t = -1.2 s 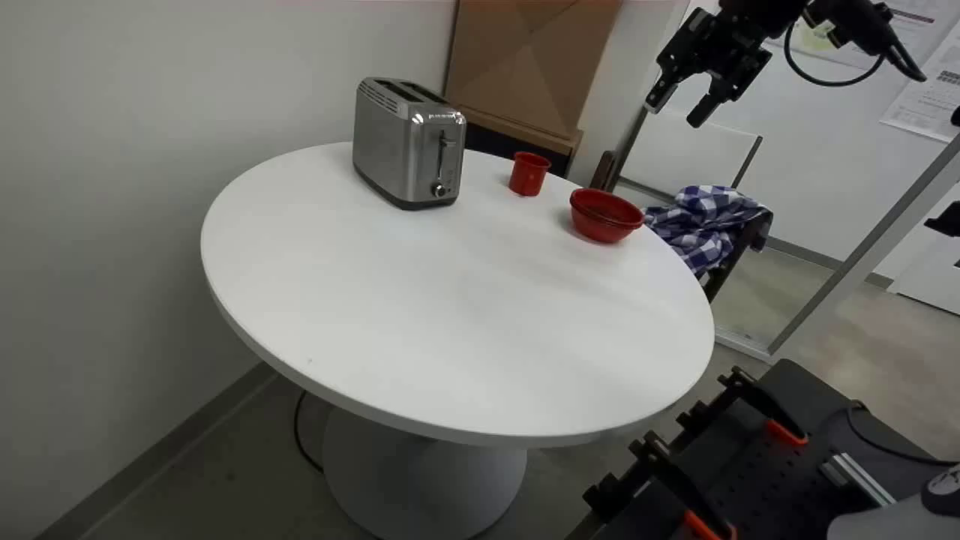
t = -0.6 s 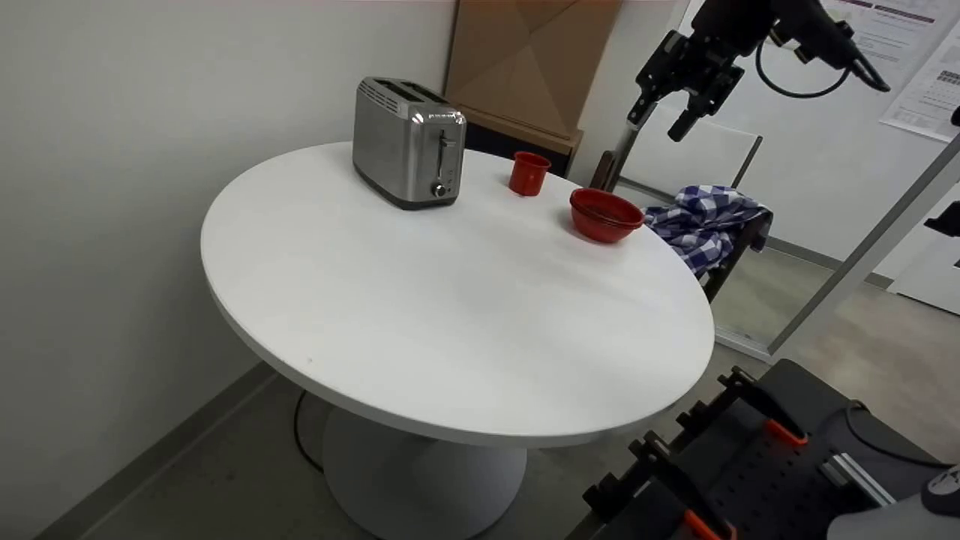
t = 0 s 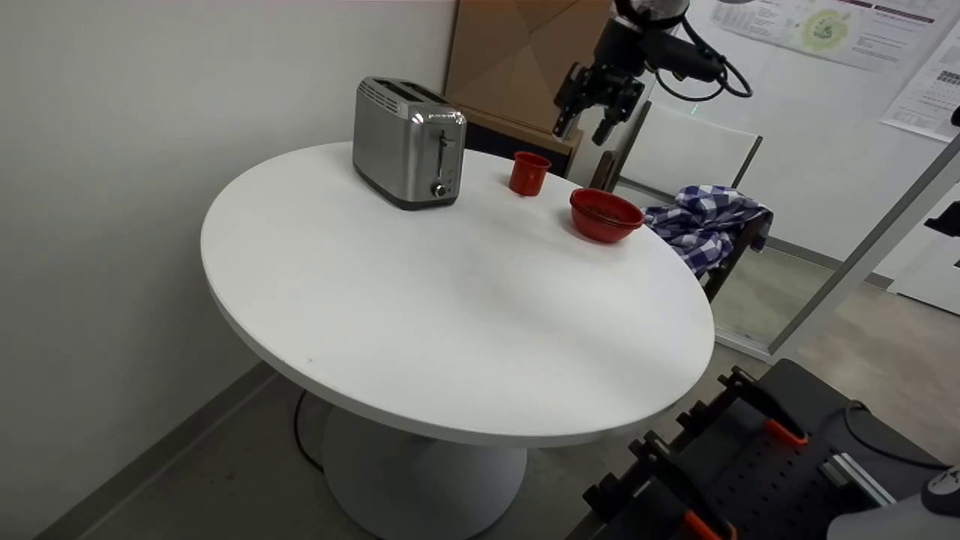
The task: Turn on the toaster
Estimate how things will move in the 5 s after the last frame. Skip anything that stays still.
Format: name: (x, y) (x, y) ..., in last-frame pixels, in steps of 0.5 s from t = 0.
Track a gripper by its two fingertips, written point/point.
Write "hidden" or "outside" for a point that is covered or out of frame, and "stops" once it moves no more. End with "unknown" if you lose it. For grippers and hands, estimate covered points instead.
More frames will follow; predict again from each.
black toaster lever: (447, 141) (447, 141) (447, 141) (446, 144) (445, 149) (443, 163) (441, 175) stops
gripper: (594, 143)/(558, 140) (528, 138)/(508, 138) (479, 134)/(478, 134) (453, 137)/(453, 137) (445, 146)/(444, 146) (442, 169)/(441, 169) (442, 171)/(441, 171) (451, 168)/(434, 172) (497, 153)/(470, 153) (552, 125)/(530, 126) (594, 108)/(577, 111)

